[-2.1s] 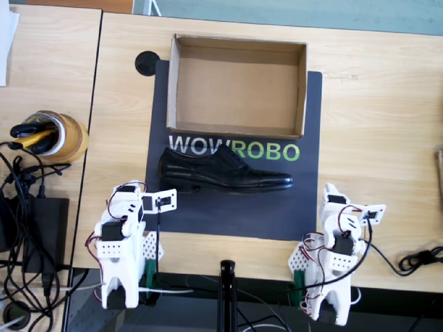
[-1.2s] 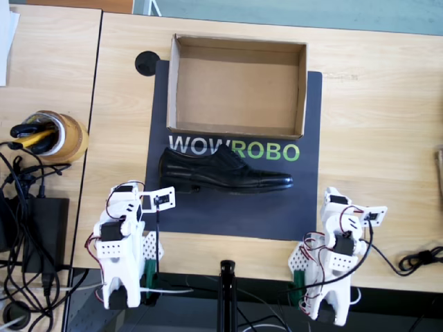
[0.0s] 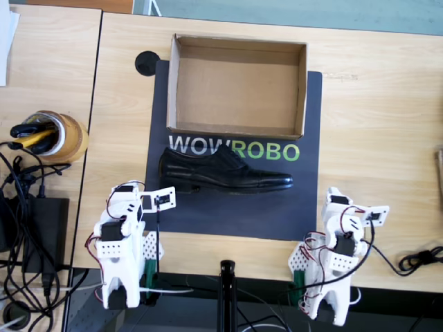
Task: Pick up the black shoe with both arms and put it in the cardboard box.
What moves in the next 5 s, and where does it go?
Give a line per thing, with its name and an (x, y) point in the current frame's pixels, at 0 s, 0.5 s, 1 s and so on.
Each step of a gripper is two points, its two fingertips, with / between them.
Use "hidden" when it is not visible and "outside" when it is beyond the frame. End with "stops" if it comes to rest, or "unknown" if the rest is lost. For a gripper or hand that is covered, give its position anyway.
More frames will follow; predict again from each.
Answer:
black leather shoe: (220, 172) (220, 172) (220, 172) (220, 172) (220, 172) (220, 172) (220, 172) (220, 174) (221, 191) (220, 212) (220, 212)
robot's left gripper: (138, 177)/(138, 177) (134, 172)/(134, 172) (126, 166)/(126, 166) (130, 169)/(130, 169) (150, 177)/(150, 177) (158, 177)/(154, 188) (168, 179)/(156, 207) (181, 181)/(172, 216) (175, 198)/(161, 234) (176, 195)/(162, 232) (177, 193)/(162, 229)
robot's right gripper: (334, 191)/(334, 191) (343, 186)/(343, 185) (346, 185)/(346, 185) (329, 189)/(329, 189) (307, 193)/(307, 193) (304, 194)/(297, 178) (300, 194)/(291, 174) (296, 190)/(286, 169) (295, 190)/(285, 169) (295, 191)/(284, 170) (294, 194)/(282, 173)

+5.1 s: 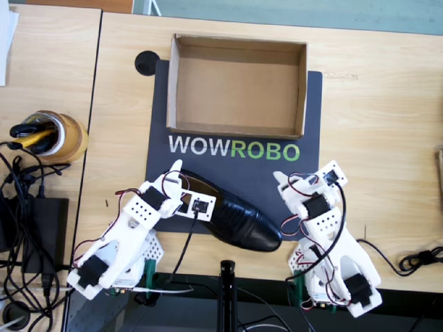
black leather shoe: (220, 212) (221, 205) (220, 183) (215, 157) stops
robot's left gripper: (177, 191)/(162, 227) (177, 187)/(169, 214) (169, 168)/(167, 196) (161, 157)/(163, 184) (173, 160)/(173, 171) (181, 165)/(179, 179) (169, 162)/(166, 181) (173, 163)/(169, 178) (176, 165)/(172, 180) (173, 162)/(171, 171) (173, 161)/(173, 163)
robot's right gripper: (292, 196)/(279, 176) (292, 196)/(279, 176) (292, 196)/(279, 176) (292, 196)/(279, 175) (291, 195)/(278, 174) (291, 195)/(278, 174) (292, 191)/(279, 170) (293, 182)/(278, 150) (284, 173)/(269, 143) (279, 169)/(267, 143) (279, 166)/(270, 144)

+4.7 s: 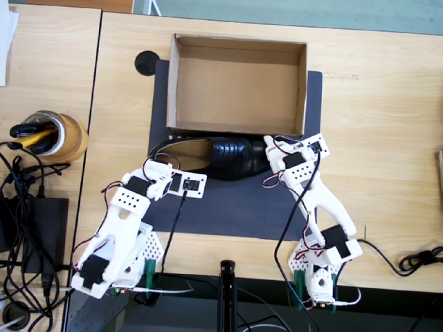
robot's left gripper: (173, 162)/(172, 164) (173, 159)/(173, 161) (173, 155)/(173, 156) (174, 156)/(174, 157) (174, 156)/(173, 157) (172, 156)/(172, 157) (171, 150)/(171, 151) (172, 152)/(172, 153) (169, 149)/(169, 150) (170, 153)/(170, 154) (172, 147)/(172, 148)
robot's right gripper: (279, 168)/(270, 147) (280, 164)/(272, 145) (281, 162)/(280, 160) (279, 171)/(266, 146) (273, 175)/(260, 152) (273, 171)/(263, 154) (277, 171)/(272, 161) (278, 180)/(264, 159) (274, 182)/(257, 160) (279, 178)/(262, 156) (281, 175)/(265, 152)

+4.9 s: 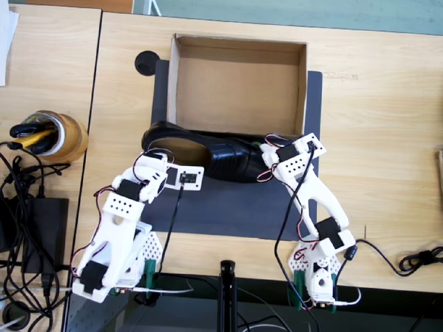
black leather shoe: (210, 154) (214, 147) (216, 139) (214, 127) (214, 119) (212, 97) (216, 86) (225, 90) (232, 90) stops
robot's left gripper: (171, 149)/(171, 150) (175, 139)/(175, 140) (178, 125)/(178, 126) (175, 122)/(175, 123) (173, 120)/(173, 121) (171, 97)/(171, 98) (176, 89)/(176, 90) (198, 95)/(198, 96) (213, 104)/(213, 105) (213, 114)/(213, 116) (211, 114)/(207, 148)
robot's right gripper: (281, 175)/(265, 152) (282, 173)/(266, 149) (286, 171)/(272, 148) (295, 170)/(295, 170) (283, 169)/(283, 169) (284, 170)/(284, 170) (285, 170)/(285, 170) (285, 172)/(285, 172) (284, 171)/(283, 171) stops

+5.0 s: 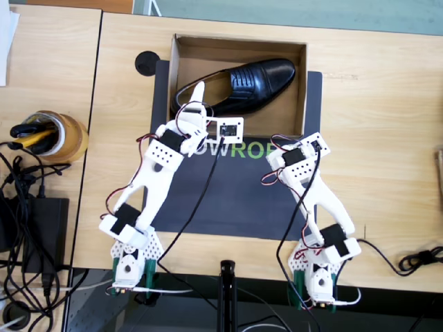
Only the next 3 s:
robot's left gripper: (211, 114)/(207, 148) (173, 111)/(173, 113) (136, 142)/(136, 142) (128, 171)/(128, 171) (131, 177)/(131, 177) (137, 175)/(137, 175) (140, 176)/(140, 176)
robot's right gripper: (282, 172)/(282, 172) (296, 162)/(295, 162) (339, 157)/(339, 157) (360, 191)/(361, 191) (359, 197)/(359, 197) (344, 187)/(344, 187) (336, 190)/(336, 190)

